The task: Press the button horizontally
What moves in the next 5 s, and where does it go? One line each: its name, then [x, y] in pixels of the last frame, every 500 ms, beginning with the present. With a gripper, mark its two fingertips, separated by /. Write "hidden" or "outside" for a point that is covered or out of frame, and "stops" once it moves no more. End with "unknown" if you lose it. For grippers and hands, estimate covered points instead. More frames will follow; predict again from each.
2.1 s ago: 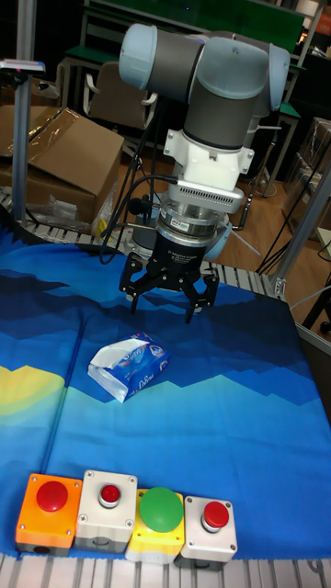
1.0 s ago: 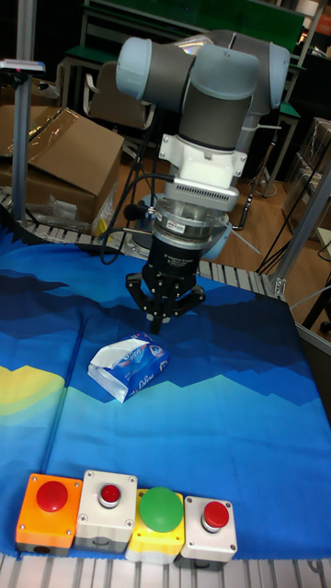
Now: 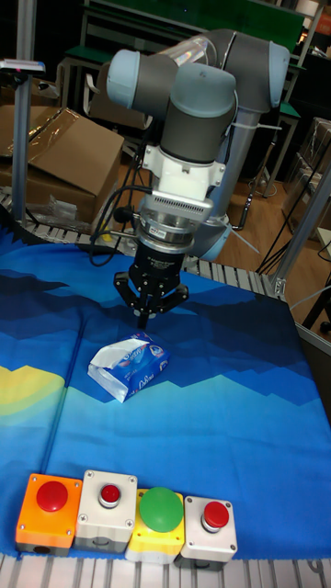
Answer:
black two-finger gripper: [140, 327]/[144, 328] [137, 327]/[141, 328] [139, 326]/[143, 327] [135, 327]/[139, 328] [97, 336]/[101, 337] [53, 347]/[58, 347] [38, 349]/[42, 350] [27, 353]/[32, 353] [8, 366]/[13, 367] [5, 371]/[8, 372] [1, 377]/[3, 378]

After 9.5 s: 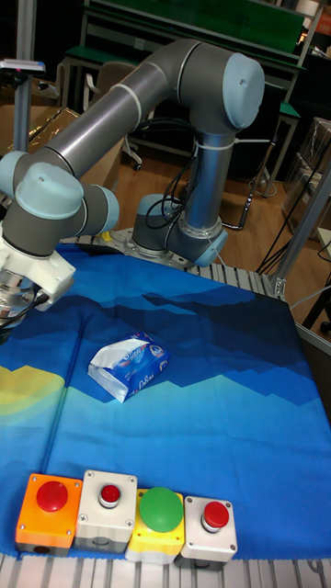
black two-finger gripper: outside outside outside outside outside [4, 351]/[9, 350] [16, 334]/[21, 334] [13, 326]/[18, 326] outside outside outside

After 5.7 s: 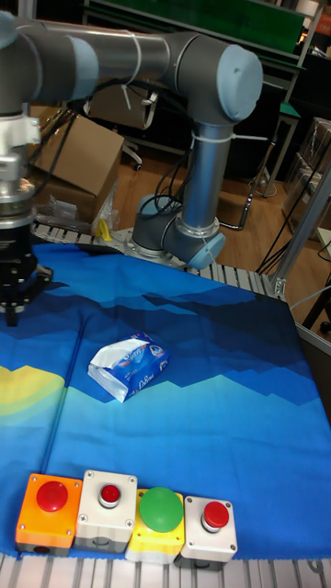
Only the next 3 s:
black two-finger gripper: [9, 326]/[14, 326] [71, 326]/[76, 326] [94, 322]/[99, 323] [116, 319]/[121, 320] [134, 317]/[139, 318] [131, 318]/[136, 319] [129, 320]/[133, 321]

